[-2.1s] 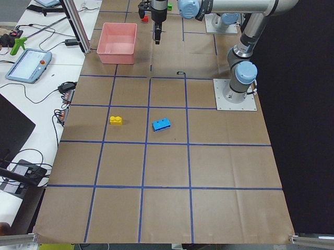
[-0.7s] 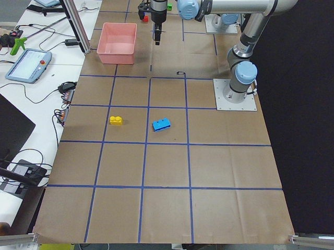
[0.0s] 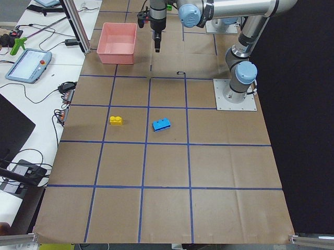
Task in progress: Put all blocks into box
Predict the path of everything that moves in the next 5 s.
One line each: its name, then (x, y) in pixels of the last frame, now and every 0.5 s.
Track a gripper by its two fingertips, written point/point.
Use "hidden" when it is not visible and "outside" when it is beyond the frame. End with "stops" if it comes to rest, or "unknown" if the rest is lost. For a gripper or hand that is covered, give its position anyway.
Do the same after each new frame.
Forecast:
blue block: (161, 124) (161, 124) (161, 124) (161, 124) (161, 124) (161, 124) (161, 124) (161, 125) (162, 125) (159, 120) (149, 100)
robot's left gripper: (157, 55)/(158, 44) (162, 87)/(160, 73) (169, 106)/(164, 92) (164, 120)/(159, 106) (160, 130)/(155, 117) (156, 132)/(152, 119) (156, 132)/(152, 119) (160, 132)/(155, 119) (160, 132)/(157, 122) (160, 132)/(157, 123) (156, 129)/(153, 121)
robot's right gripper: outside (158, 1)/outside (158, 1)/outside outside outside outside (169, 1)/outside (168, 4)/outside (168, 6)/outside (168, 8)/(168, 2) (168, 8)/(168, 3)

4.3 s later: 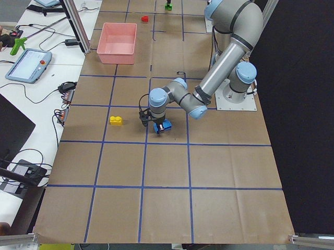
blue block: (162, 126) (152, 107) (142, 88) (132, 68) (123, 58) (114, 49) (110, 45) (110, 47) (110, 48) (111, 49) hidden
green block: (169, 7) (169, 6) (169, 6) (169, 5) hidden hidden hidden hidden hidden hidden (121, 24)
robot's left gripper: (160, 132)/(157, 123) (158, 131)/(155, 123) (147, 117)/(144, 108) (128, 77)/(128, 68) (118, 47)/(119, 40) (109, 46)/(111, 39) (107, 46)/(108, 39) (108, 42)/(109, 32) (108, 43)/(110, 32) (116, 62)/(118, 51) (118, 97)/(120, 83)
robot's right gripper: (168, 7)/(168, 1) (168, 8)/(168, 3) (168, 9)/(168, 3) (169, 8)/(169, 4) (167, 2)/outside outside outside outside (140, 1)/outside (128, 19)/(125, 16) (123, 28)/(120, 25)

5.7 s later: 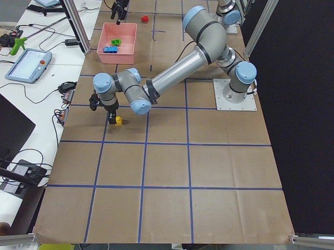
yellow block: (116, 121) (116, 121) (116, 121) (115, 119) (113, 109) (113, 89) (116, 58) (115, 40) (112, 42) (113, 44) (114, 46)
robot's left gripper: (115, 123)/(116, 109) (115, 129)/(116, 116) (116, 127)/(116, 118) (116, 124)/(116, 119) (114, 119)/(114, 114) (107, 85)/(109, 81) (111, 49)/(112, 45) (115, 43)/(116, 39) (108, 43)/(110, 37) (106, 40)/(109, 30) (114, 33)/(115, 24)
robot's right gripper: (117, 25)/(112, 20) (117, 21)/(112, 16) (122, 8)/(119, 2) (130, 5)/outside (141, 11)/(140, 3) (145, 15)/(145, 8) (145, 18)/(145, 12) (147, 21)/(147, 15) (148, 21)/(148, 15) (148, 20)/(148, 18) (142, 15)/(142, 12)

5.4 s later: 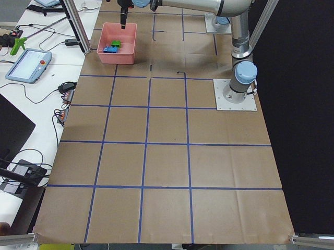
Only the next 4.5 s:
red block: hidden (114, 16) (112, 24) (110, 33) (108, 41) stops
robot's left gripper: (126, 29)/(128, 19) (146, 39)/(148, 29) (154, 45)/(156, 34) (154, 45)/(156, 35) (153, 45)/(155, 34) (154, 45)/(156, 34) stops
robot's right gripper: (130, 7)/(130, 4) (119, 19)/(118, 17) (116, 32)/(114, 30) (114, 32)/(110, 28) (114, 29)/(109, 23) (123, 14)/(119, 7) outside outside outside outside

